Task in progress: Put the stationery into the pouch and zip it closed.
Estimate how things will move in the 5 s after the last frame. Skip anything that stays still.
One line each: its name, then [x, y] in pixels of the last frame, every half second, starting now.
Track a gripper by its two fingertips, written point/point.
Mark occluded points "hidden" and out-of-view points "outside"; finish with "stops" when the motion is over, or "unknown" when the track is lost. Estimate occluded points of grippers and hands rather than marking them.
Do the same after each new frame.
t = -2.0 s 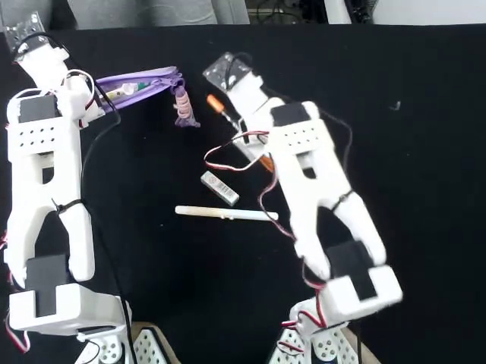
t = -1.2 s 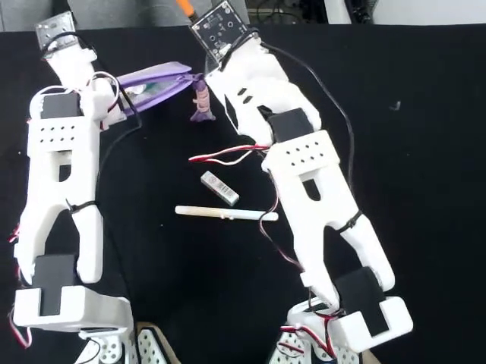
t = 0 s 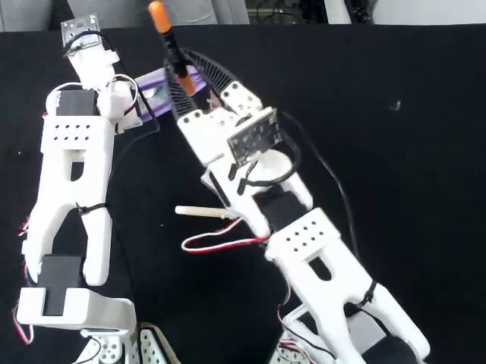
purple mesh zipper pouch: [162, 94] [160, 94] [160, 94] [160, 94] [156, 90] [155, 87] [168, 92] [172, 89] [168, 89] [163, 92] [157, 96]
black and orange marker: [172, 49] [154, 61] [155, 76] [156, 90] [154, 89] [154, 87] [163, 96] [167, 96] hidden hidden hidden
left gripper: [133, 120]/[137, 115] [131, 120]/[134, 115] [131, 120]/[134, 115] [131, 120]/[134, 115] [125, 114]/[129, 109] [121, 103]/[125, 98] [129, 99]/[133, 94] [130, 93]/[134, 88] [126, 93]/[130, 87] [122, 97]/[126, 91] [118, 101]/[121, 96]
right gripper: [167, 55]/[181, 49] [150, 67]/[162, 61] [163, 80]/[179, 69] [176, 93]/[197, 77] [187, 97]/[211, 76] [195, 102]/[219, 78] [208, 117]/[231, 94] [212, 122]/[235, 100] stops

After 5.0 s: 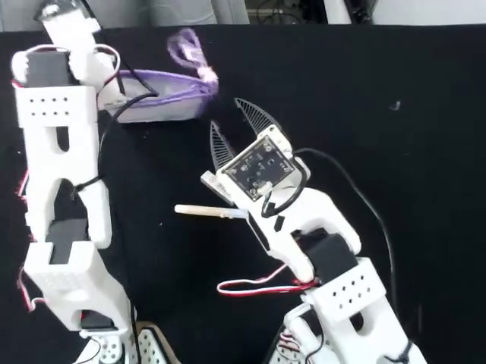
purple mesh zipper pouch: [157, 96] [120, 86] [55, 86] [49, 97] [47, 101] [61, 96] [84, 87] [107, 79] [73, 84] [39, 90] [34, 89]
black and orange marker: hidden hidden [58, 98] [52, 109] [50, 113] [65, 108] [89, 99] [113, 91] [78, 95] [42, 100] [36, 100]
cream and white pen: [226, 213] [226, 213] [226, 213] [226, 213] [226, 213] [227, 201] [229, 181] [231, 162] [231, 160] [231, 159] [233, 155]
left gripper: [118, 101]/[121, 96] [79, 98]/[83, 93] [15, 104]/[19, 99] [9, 110]/[12, 105] [6, 113]/[10, 108] [20, 108]/[24, 102] [43, 99]/[47, 94] [67, 90]/[71, 85] [36, 98]/[40, 93] [6, 105]/[9, 100] [1, 104]/[4, 99]
right gripper: [212, 121]/[235, 98] [215, 128]/[236, 105] [211, 170]/[230, 144] [208, 202]/[220, 178] [208, 217]/[215, 198] [213, 204]/[220, 186] [218, 179]/[228, 160] [224, 154]/[236, 134] [223, 158]/[234, 140] [221, 163]/[231, 147] [225, 159]/[234, 143]

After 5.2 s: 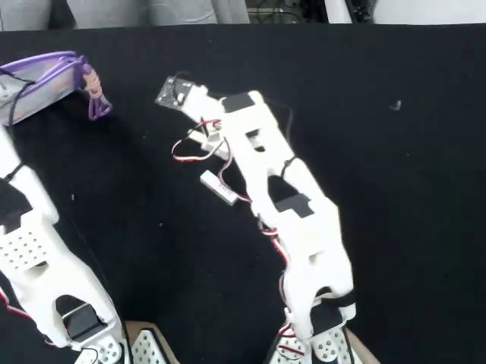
purple mesh zipper pouch: [35, 89] [103, 83] [66, 89] [54, 88] [53, 87] [69, 80] [96, 73] [150, 73] [188, 75] [200, 86] [200, 110]
black and orange marker: [36, 99] [108, 96] [70, 101] [57, 99] [56, 98] hidden hidden hidden hidden hidden hidden
cream and white pen: [235, 153] [233, 143] [235, 145] [236, 146] [236, 146] [237, 124] [242, 92] [263, 56] [272, 42] [269, 48] [254, 61]
left gripper: [1, 103]/[5, 98] [66, 92]/[70, 86] [28, 100]/[32, 95] [17, 102]/[21, 97] [17, 102]/[21, 96] [35, 97]/[39, 91] [63, 90]/[67, 85] [116, 85]/[120, 79] [154, 86]/[158, 80] [166, 96]/[170, 90] [163, 115]/[167, 110]
right gripper: [226, 157]/[235, 141] [243, 116]/[257, 99] [234, 146]/[245, 131] [230, 149]/[237, 140] [230, 148]/[236, 141] [230, 124]/[237, 118] [236, 91]/[244, 85] [257, 51]/[267, 48] [265, 24]/[279, 22] [259, 16]/[278, 13] [241, 36]/[262, 33]

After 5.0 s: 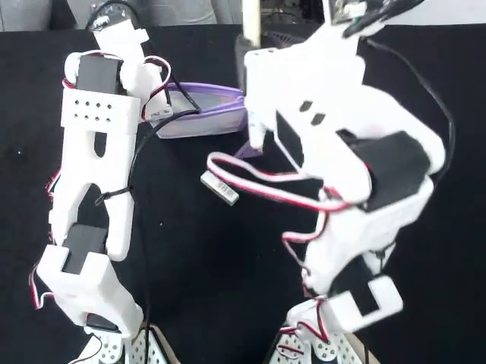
purple mesh zipper pouch: [200, 110] [200, 111] [200, 111] [200, 111] [200, 111] [200, 110] [200, 110] [200, 110] [199, 110] [168, 102] [119, 92]
cream and white pen: [254, 61] [218, 90] [224, 78] [217, 66] [215, 65] [215, 62] [213, 60] [205, 65] [201, 74] hidden hidden
left gripper: [163, 115]/[167, 110] [163, 116]/[167, 111] [163, 116]/[167, 111] [162, 116]/[167, 111] [161, 115]/[166, 110] [161, 115]/[165, 110] [160, 115]/[165, 110] [160, 115]/[165, 110] [159, 114]/[164, 109] [128, 108]/[132, 104] [80, 102]/[84, 97]
right gripper: [241, 36]/[262, 33] [202, 71]/[222, 64] [210, 60]/[230, 54] [205, 46]/[224, 41] [204, 51]/[223, 45] [204, 52]/[223, 46] [201, 48]/[221, 42] [194, 55]/[212, 49] [196, 68]/[230, 54] [207, 74]/[265, 46] [214, 101]/[267, 72]

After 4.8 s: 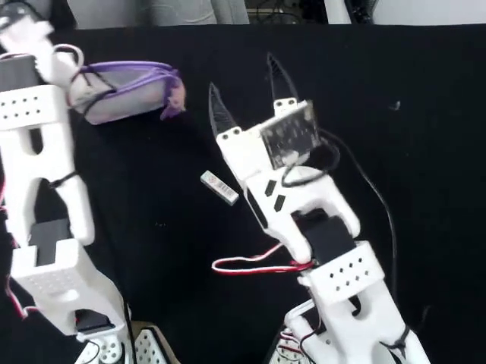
purple mesh zipper pouch: [124, 92] [113, 92] [111, 92] [111, 92] [111, 92] [111, 92] [112, 92] [113, 92] [146, 92] [179, 95] [180, 99]
black and orange marker: [127, 107] [117, 107] [115, 107] [115, 107] [115, 107] [115, 107] [116, 107] [117, 107] [149, 108] [183, 113] [182, 118]
white eraser with barcode: [219, 188] [219, 188] [219, 188] hidden hidden hidden hidden hidden hidden [244, 54] [218, 30]
left gripper: [84, 102]/[88, 96] [75, 102]/[79, 97] [73, 102]/[77, 97] [73, 102]/[77, 97] [73, 102]/[77, 97] [73, 102]/[77, 97] [74, 102]/[78, 97] [75, 102]/[79, 96] [106, 100]/[109, 94] [138, 101]/[142, 96] [139, 105]/[143, 99]
right gripper: [212, 83]/[269, 52] [217, 129]/[263, 102] [208, 171]/[244, 146] [206, 195]/[232, 174] [213, 194]/[232, 177] [215, 193]/[225, 182] [224, 175]/[234, 165] [233, 157]/[243, 147] [244, 108]/[257, 100] [233, 58]/[252, 52] [205, 30]/[229, 25]

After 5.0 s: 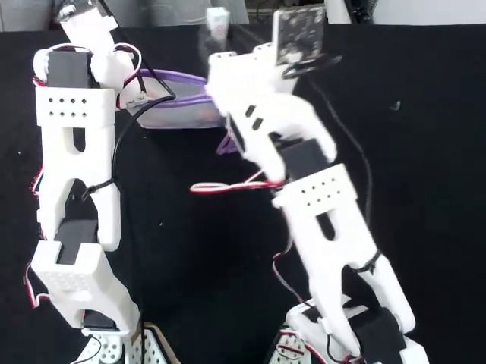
purple mesh zipper pouch: [180, 99] [177, 105] [175, 102] [172, 103] [172, 104] [169, 103] stops
black and orange marker: [182, 118] [177, 124] [175, 124] [173, 124] [172, 123] stops
white eraser with barcode: [218, 30] [188, 56] [183, 67] hidden hidden hidden hidden hidden hidden hidden hidden
left gripper: [139, 105]/[143, 99] [138, 107]/[142, 102] [135, 106]/[139, 101] [133, 106]/[137, 101] [131, 106]/[135, 101] [128, 106]/[131, 101] stops
right gripper: [205, 30]/[229, 25] [175, 52]/[198, 48] [172, 63]/[194, 58] [168, 79]/[207, 60] [175, 88]/[221, 61] [198, 123]/[238, 92] [226, 121]/[267, 102] [207, 124]/[246, 104] [209, 116]/[240, 100] [210, 108]/[234, 97] [211, 106]/[225, 101]

